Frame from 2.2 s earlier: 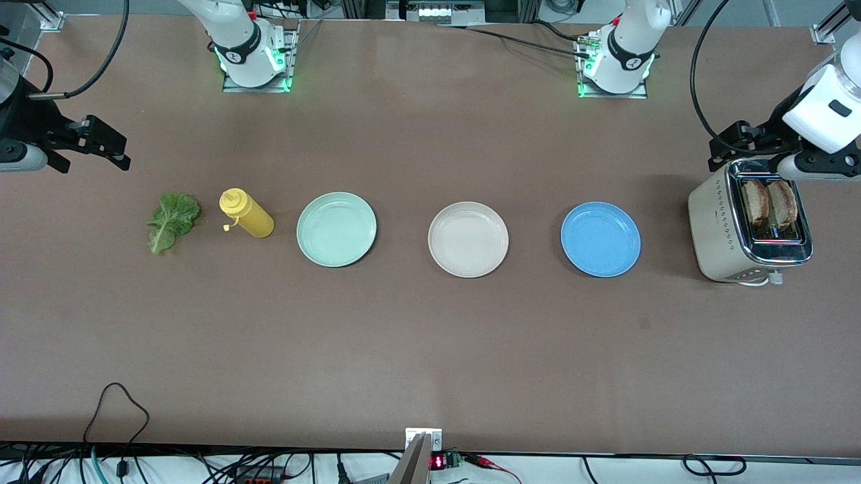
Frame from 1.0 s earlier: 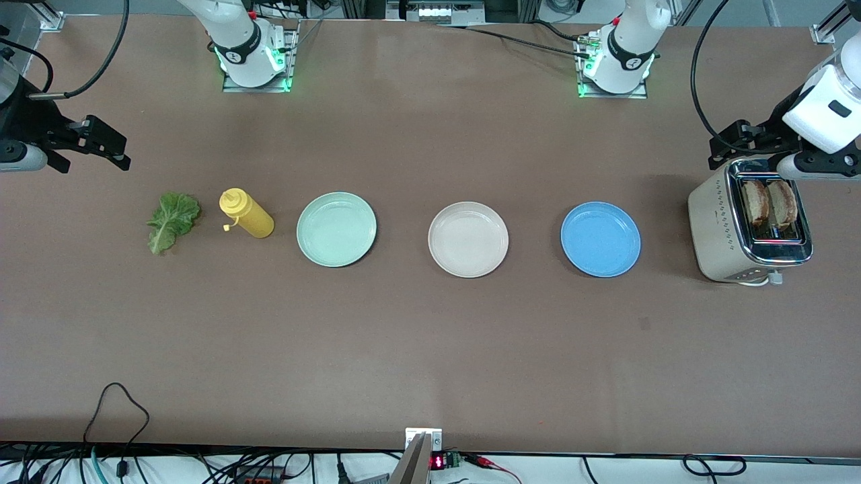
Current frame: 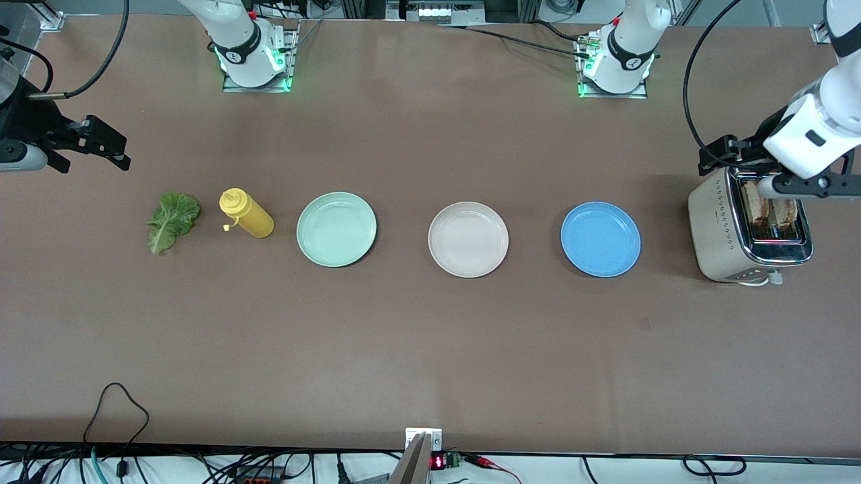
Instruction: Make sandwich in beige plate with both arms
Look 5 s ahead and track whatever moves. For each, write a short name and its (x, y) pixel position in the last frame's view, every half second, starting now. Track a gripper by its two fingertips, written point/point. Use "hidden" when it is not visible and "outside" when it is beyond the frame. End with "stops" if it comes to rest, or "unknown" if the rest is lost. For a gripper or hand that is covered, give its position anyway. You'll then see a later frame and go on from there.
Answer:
bread slice: (751, 206) (751, 206) (751, 206) (751, 206) (751, 206) (751, 206) (751, 206) (754, 205) (763, 205) (762, 202) (708, 197)
robot's left gripper: (702, 171)/(754, 172) (698, 184)/(750, 185) (715, 169)/(768, 174) (737, 171)/(791, 175) (751, 186)/(802, 193) (744, 193)/(790, 199) (743, 198)/(773, 202) (754, 199)/(761, 199) (766, 200)/(770, 201) (791, 180)/(795, 180) (717, 178)/(722, 179)

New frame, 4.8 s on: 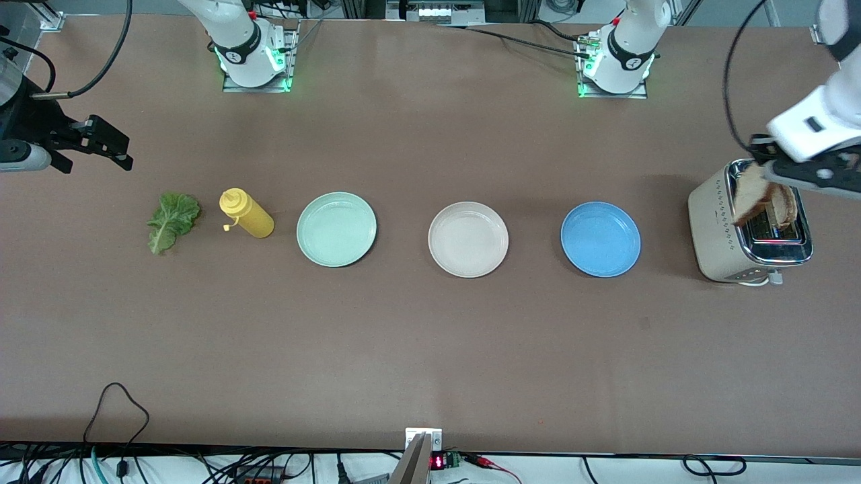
bread slice: (751, 196) (628, 199) (571, 213) (513, 227) (479, 234) (470, 235) (460, 237) (461, 234) (466, 237) stops
robot's left gripper: (762, 175)/(767, 176) (643, 184)/(647, 185) (545, 182)/(548, 182) (506, 217)/(508, 218) (490, 229)/(492, 230) (472, 231)/(474, 233) (474, 231)/(475, 233) (474, 229)/(476, 230) (471, 224)/(484, 236) (493, 213)/(509, 236) (514, 204)/(532, 231)

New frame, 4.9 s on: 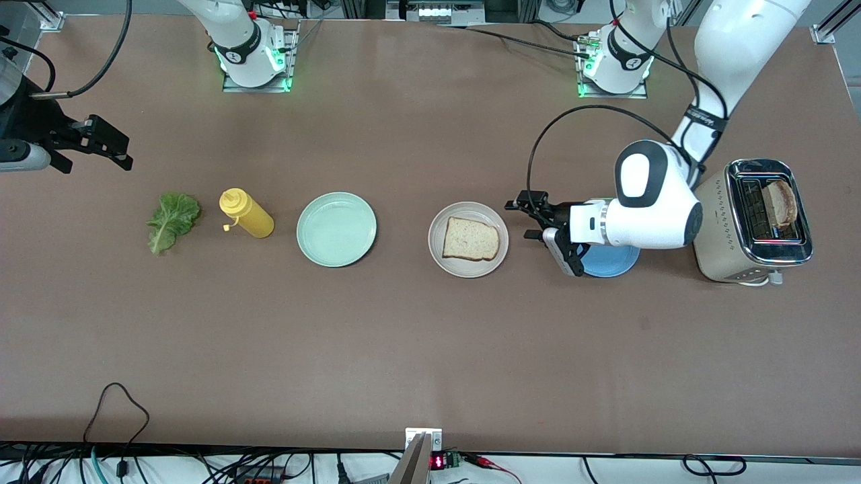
yellow mustard bottle: (248, 214) (248, 214) (248, 214) (248, 214) (248, 214) (248, 214) (248, 214) (248, 214) (247, 223) (246, 232) (253, 243)
robot's left gripper: (507, 207)/(524, 233) (548, 193)/(572, 221) (616, 187)/(651, 212) (678, 182)/(727, 203) (739, 170)/(796, 182) (727, 161)/(778, 173) (740, 159)/(796, 169) (733, 159)/(788, 170) (722, 158)/(778, 170) stops
robot's right gripper: (72, 169)/(127, 166) (76, 166)/(131, 158) (96, 178)/(138, 156) (112, 196)/(142, 165) (143, 208)/(164, 171) (187, 227)/(202, 191) (226, 230)/(238, 196) (248, 235)/(259, 201) (258, 231)/(265, 208) (262, 235)/(266, 219) (265, 259)/(270, 243)

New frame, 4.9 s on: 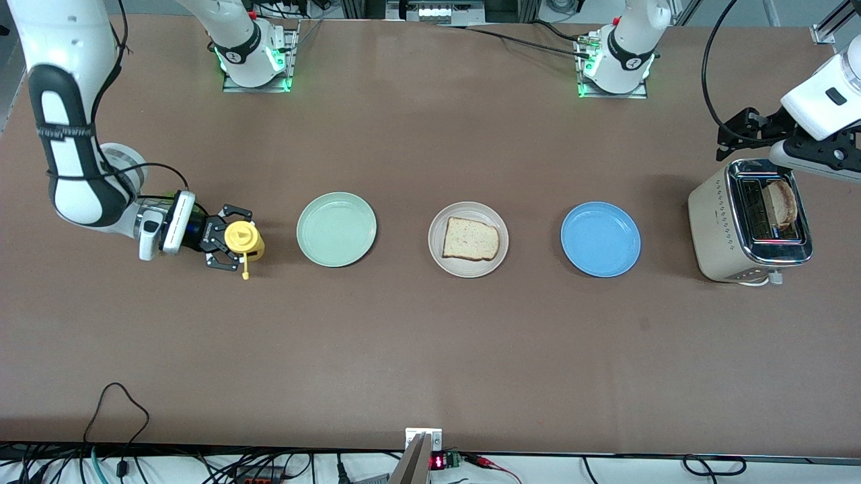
yellow mustard bottle: (245, 239) (283, 255) (328, 250) (372, 245) (406, 240) (415, 237) (417, 237) (387, 243) (335, 253) (283, 255) (246, 238)
robot's right gripper: (262, 254)/(267, 238) (292, 271)/(297, 254) (340, 272)/(345, 256) (373, 271)/(377, 256) (404, 256)/(405, 243) (408, 255)/(408, 242) (411, 256)/(411, 243) (392, 256)/(395, 242) (338, 270)/(342, 253) (281, 276)/(284, 258) (263, 253)/(265, 236)

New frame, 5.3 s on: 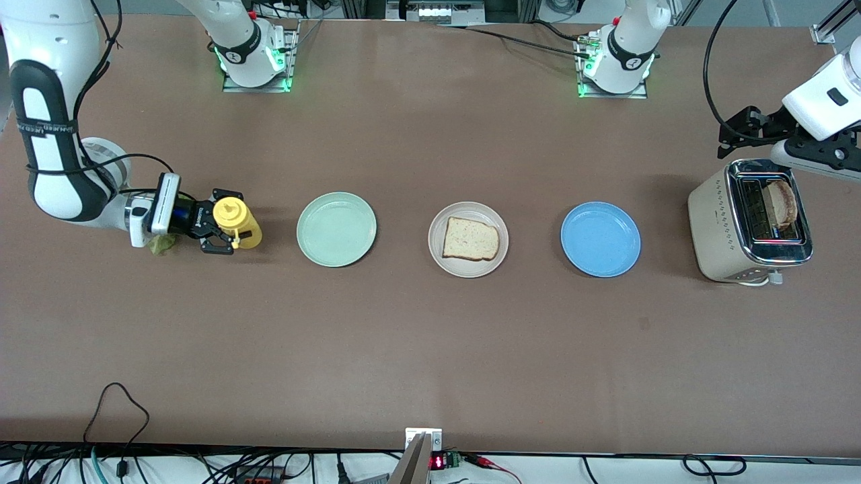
robot's right gripper: (257, 234)/(260, 219) (267, 229)/(270, 214) (266, 232)/(270, 212) (249, 239)/(256, 205) (210, 230)/(215, 196) (173, 229)/(180, 194) (146, 248)/(158, 213) (129, 250)/(149, 222) (125, 253)/(156, 238) (136, 253)/(168, 245) (150, 245)/(171, 241)

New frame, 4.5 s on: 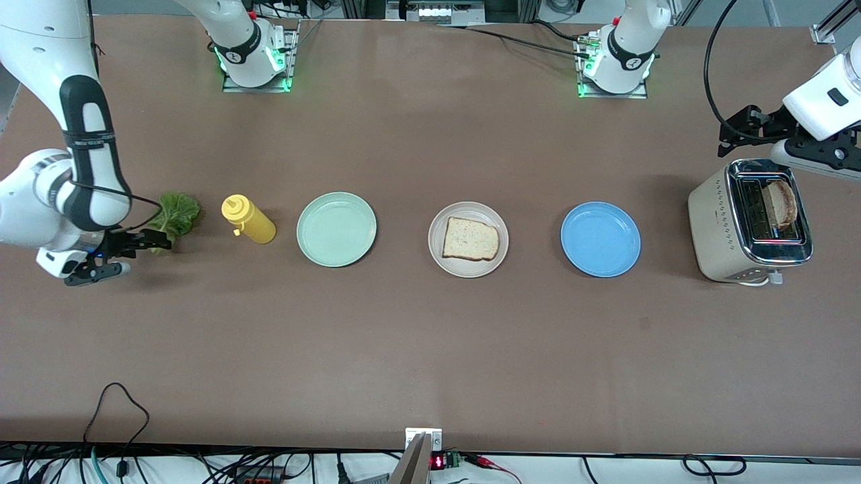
green lettuce leaf: (172, 221) (174, 220) (175, 219) (172, 220) (175, 217) (197, 204) (242, 196) (345, 213) (423, 237) (458, 237) (473, 240)
robot's right gripper: (135, 253)/(167, 245) (150, 245)/(172, 241) (160, 242)/(160, 242) (161, 241)/(161, 241) (139, 232)/(139, 231) (155, 209)/(156, 208) (236, 197)/(237, 196) (359, 211)/(359, 210) (432, 238)/(433, 237) (474, 231)/(474, 230) (489, 239)/(489, 238)

